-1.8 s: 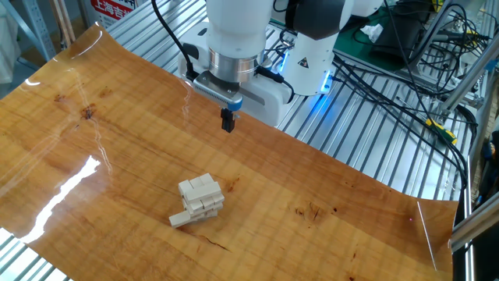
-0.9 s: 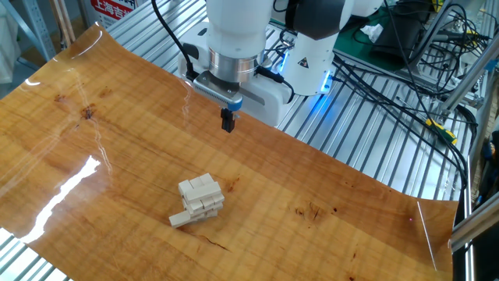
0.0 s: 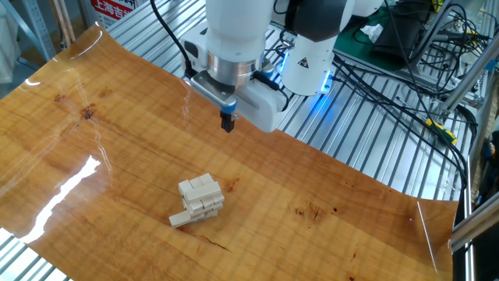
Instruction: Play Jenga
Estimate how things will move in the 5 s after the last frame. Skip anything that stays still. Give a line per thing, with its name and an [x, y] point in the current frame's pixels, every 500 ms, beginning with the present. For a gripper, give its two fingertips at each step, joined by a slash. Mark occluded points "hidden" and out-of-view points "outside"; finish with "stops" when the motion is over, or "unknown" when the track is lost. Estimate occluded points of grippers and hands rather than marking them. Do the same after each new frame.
gripper: [227, 128]/[227, 128] [223, 133]/[223, 133] [214, 141]/[214, 141] [211, 142]/[211, 142] [211, 142]/[211, 142] [211, 142]/[211, 142] [211, 142]/[211, 142] [211, 148]/[211, 148] [203, 158]/[203, 158] [190, 175]/[190, 175] [187, 182]/[187, 182]

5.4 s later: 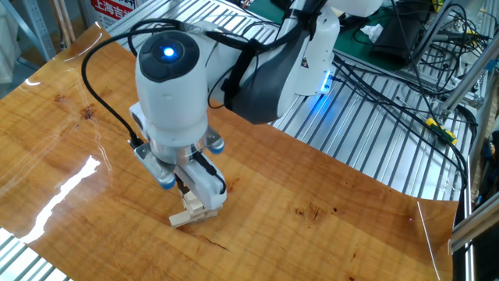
gripper: [184, 189]/[184, 189] [177, 205]/[177, 205] [178, 204]/[178, 204] [178, 212]/[178, 212] [178, 219]/[178, 219] [173, 220]/[173, 220] [177, 218]/[177, 218] [178, 221]/[178, 221] [178, 221]/[178, 221] [178, 221]/[178, 221] [169, 207]/[187, 236]

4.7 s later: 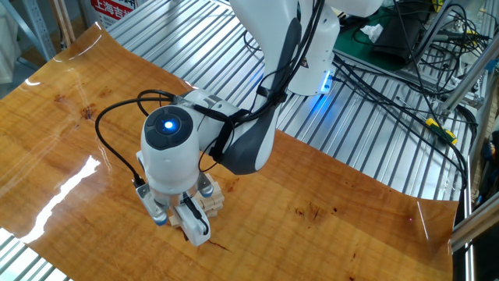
gripper: [178, 221]/[178, 221] [169, 208]/[188, 237] [170, 210]/[188, 239] [170, 211]/[188, 239] [170, 211]/[188, 239] [170, 211]/[188, 239] [170, 211]/[188, 239] [178, 222]/[181, 227] [179, 222]/[183, 227] [179, 222]/[183, 227] [173, 211]/[189, 237]

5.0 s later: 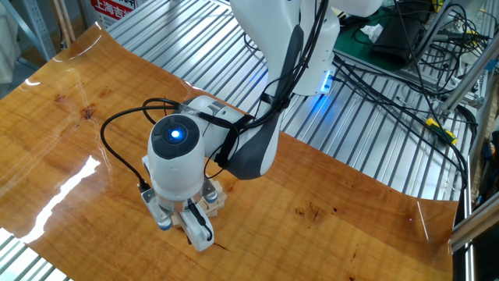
wooden Jenga block: [187, 219] [187, 219] [187, 219] [187, 219] [187, 219] [188, 222] [188, 222] [189, 224] [189, 225] [191, 227] [192, 228]
gripper: [173, 210]/[190, 238] [172, 212]/[190, 241] [172, 213]/[190, 243] [172, 214]/[190, 243] [172, 214]/[190, 243] [172, 214]/[190, 243] [172, 214]/[190, 243] [179, 227]/[183, 234] [180, 227]/[184, 234] stops

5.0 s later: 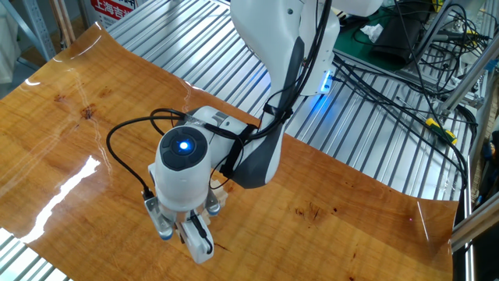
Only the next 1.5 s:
wooden Jenga block: [192, 228] [196, 229] [200, 230] [199, 235]

